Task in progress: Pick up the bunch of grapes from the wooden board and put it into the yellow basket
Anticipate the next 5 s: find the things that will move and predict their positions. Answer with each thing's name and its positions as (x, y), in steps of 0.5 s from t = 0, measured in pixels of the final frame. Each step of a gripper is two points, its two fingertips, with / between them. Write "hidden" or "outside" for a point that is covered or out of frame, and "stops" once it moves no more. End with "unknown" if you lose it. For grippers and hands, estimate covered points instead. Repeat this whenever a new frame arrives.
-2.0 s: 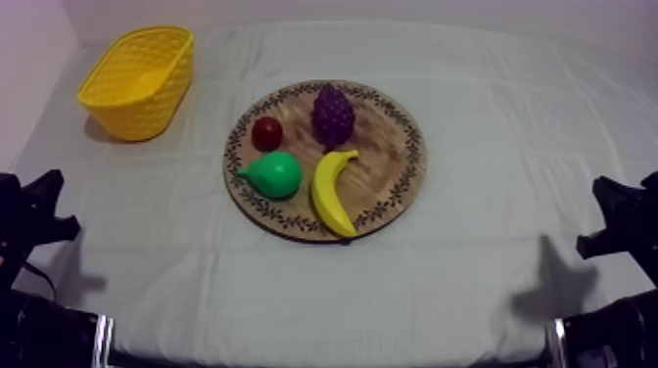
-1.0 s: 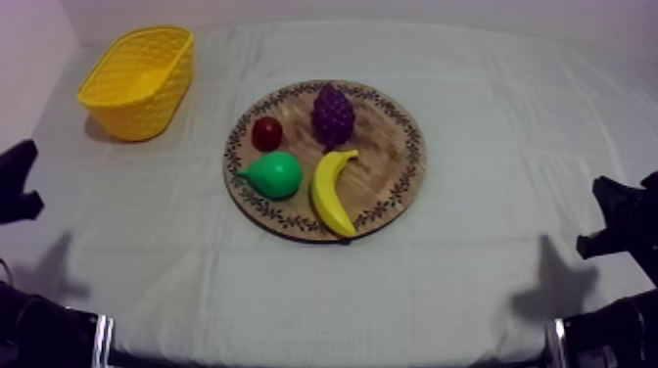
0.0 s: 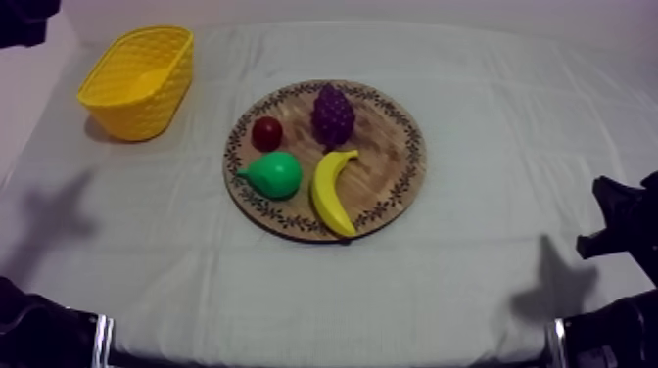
robot's left gripper: (59, 8)/(59, 8) outside (245, 2)/(245, 2) (290, 3)/(290, 3) (292, 14)/(292, 14) (280, 46)/(280, 46) (309, 17)/(310, 17) (306, 34)/(310, 34) (280, 48)/(337, 48) (281, 63)/(342, 64) (286, 92)/(340, 95)

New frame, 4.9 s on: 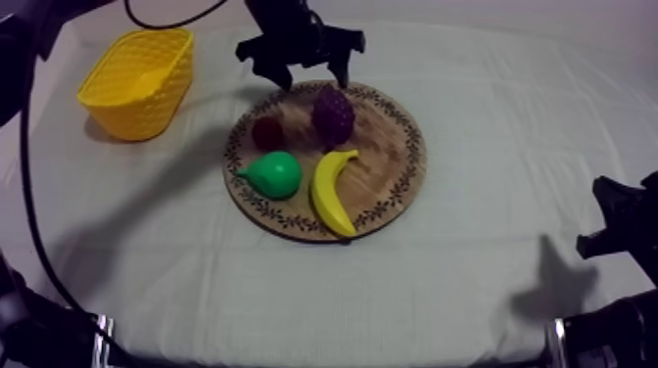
purple bunch of grapes: (332, 116) (332, 116) (333, 116) (333, 116) (320, 107) (295, 86) (270, 66) (220, 51) (153, 35) (100, 4) (101, 6)
robot's left gripper: (286, 87)/(342, 90) (297, 113)/(348, 116) (305, 122)/(355, 123) (307, 125)/(355, 127) (308, 124)/(351, 126) (298, 109)/(342, 111) (261, 79)/(305, 88) (206, 69)/(245, 91) (133, 49)/(177, 56) (75, 8)/outside (86, 11)/(127, 1)

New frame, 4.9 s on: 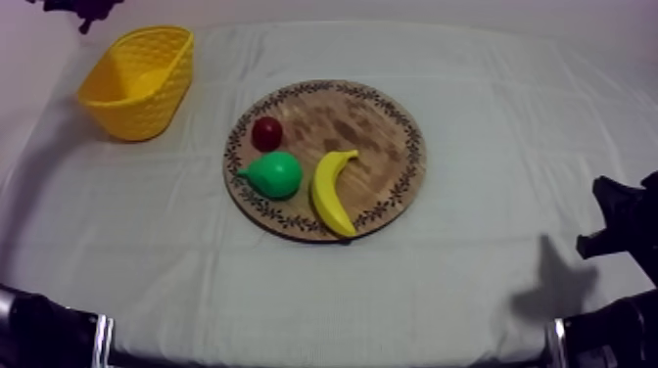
purple bunch of grapes: (99, 1) (111, 25) (123, 49) (128, 70) (133, 90) stops
robot's left gripper: (82, 7)/outside (96, 44)/(135, 36) (110, 65)/(148, 59) (109, 64)/(154, 57) (104, 64)/(154, 57) (99, 59)/(139, 54) (75, 66)/(109, 63) (46, 113)/(68, 112) (43, 166)/(56, 164) (39, 185)/(45, 183) (37, 182)/(39, 181)

